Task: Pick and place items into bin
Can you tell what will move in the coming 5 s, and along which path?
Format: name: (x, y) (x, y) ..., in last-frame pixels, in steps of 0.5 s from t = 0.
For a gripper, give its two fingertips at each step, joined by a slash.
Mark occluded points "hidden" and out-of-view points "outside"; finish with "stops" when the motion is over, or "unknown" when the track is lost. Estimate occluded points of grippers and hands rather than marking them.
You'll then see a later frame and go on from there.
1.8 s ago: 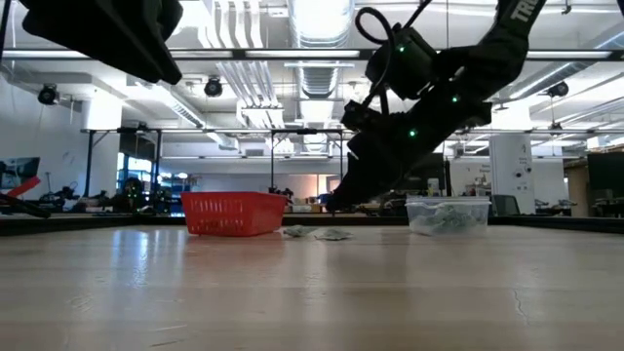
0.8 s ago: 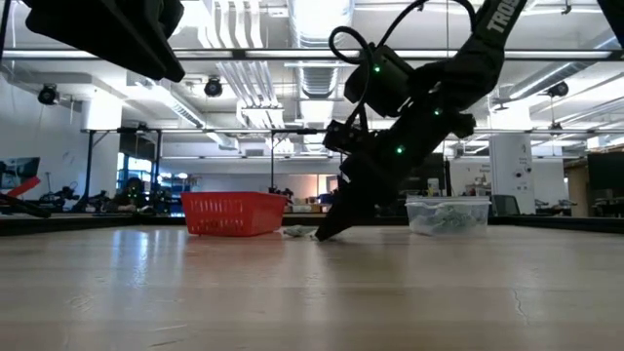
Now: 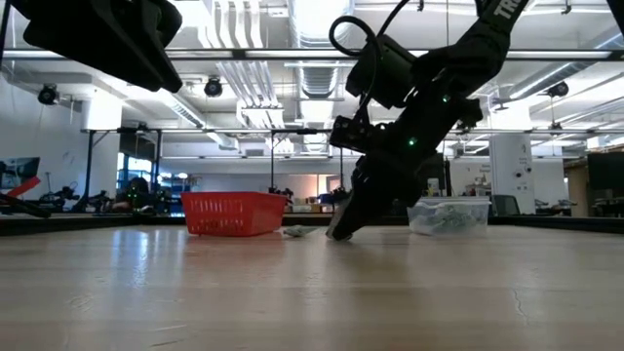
small grey-green packet: (338, 222) (349, 186) (377, 149) (416, 134) (433, 154) (444, 190) (445, 214) stops
robot's left gripper: (178, 89)/(165, 88) (178, 89)/(164, 89) (178, 89)/(164, 89) (178, 90)/(165, 88) (184, 84)/(172, 80) (184, 84)/(172, 81) (209, 77)/(204, 78) (281, 134)/(281, 134) (306, 176)/(308, 179) (308, 193)/(311, 195) (307, 197)/(309, 200)
robot's right gripper: (338, 239)/(338, 237) (345, 233)/(345, 233) (368, 154)/(368, 154) (423, 166)/(424, 166) (434, 178)/(434, 178) (443, 184)/(443, 184) (429, 168)/(434, 162) (407, 123)/(411, 121) (423, 139)/(425, 133) stops

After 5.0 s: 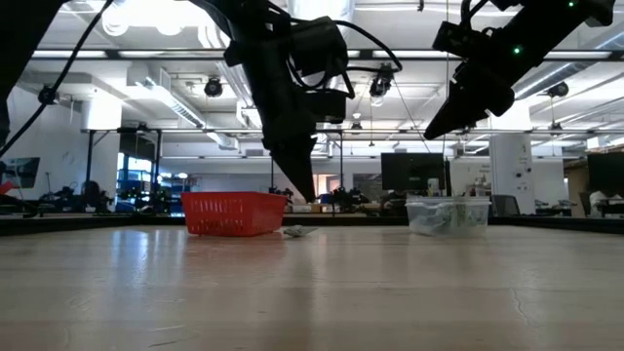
small grey-green packet: (298, 231) (298, 231) (298, 231) (297, 231) (296, 231) (297, 229) (304, 207) (299, 177) (261, 177) (238, 176) hidden
robot's left gripper: (307, 197)/(309, 200) (306, 221)/(306, 227) (303, 224)/(303, 231) (295, 224)/(293, 230) (295, 228)/(293, 233) (293, 237)/(292, 240) (301, 224)/(301, 225) (309, 173)/(309, 173) (255, 167)/(255, 167) (236, 182)/(235, 186) (244, 142)/(243, 146)

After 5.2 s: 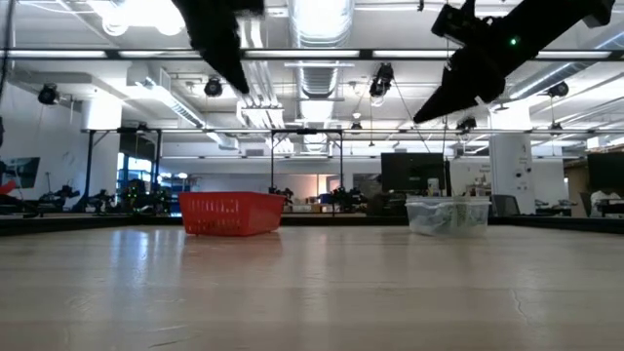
robot's left gripper: (246, 97)/(246, 99) (199, 41)/(197, 34) (167, 55)/(161, 47) (158, 69)/(150, 63) (155, 76)/(145, 71) (155, 82)/(145, 78) (161, 101)/(156, 97) (161, 107)/(156, 103) (163, 114)/(158, 111) (164, 121)/(158, 118) (165, 126)/(159, 124)
robot's right gripper: (416, 124)/(418, 120) (439, 50)/(436, 57) (506, 21)/(487, 38) (564, 13)/(526, 29) (533, 42)/(503, 54) (502, 62)/(484, 70) (490, 73)/(478, 83) (494, 100)/(480, 108) (494, 112)/(480, 119) stops

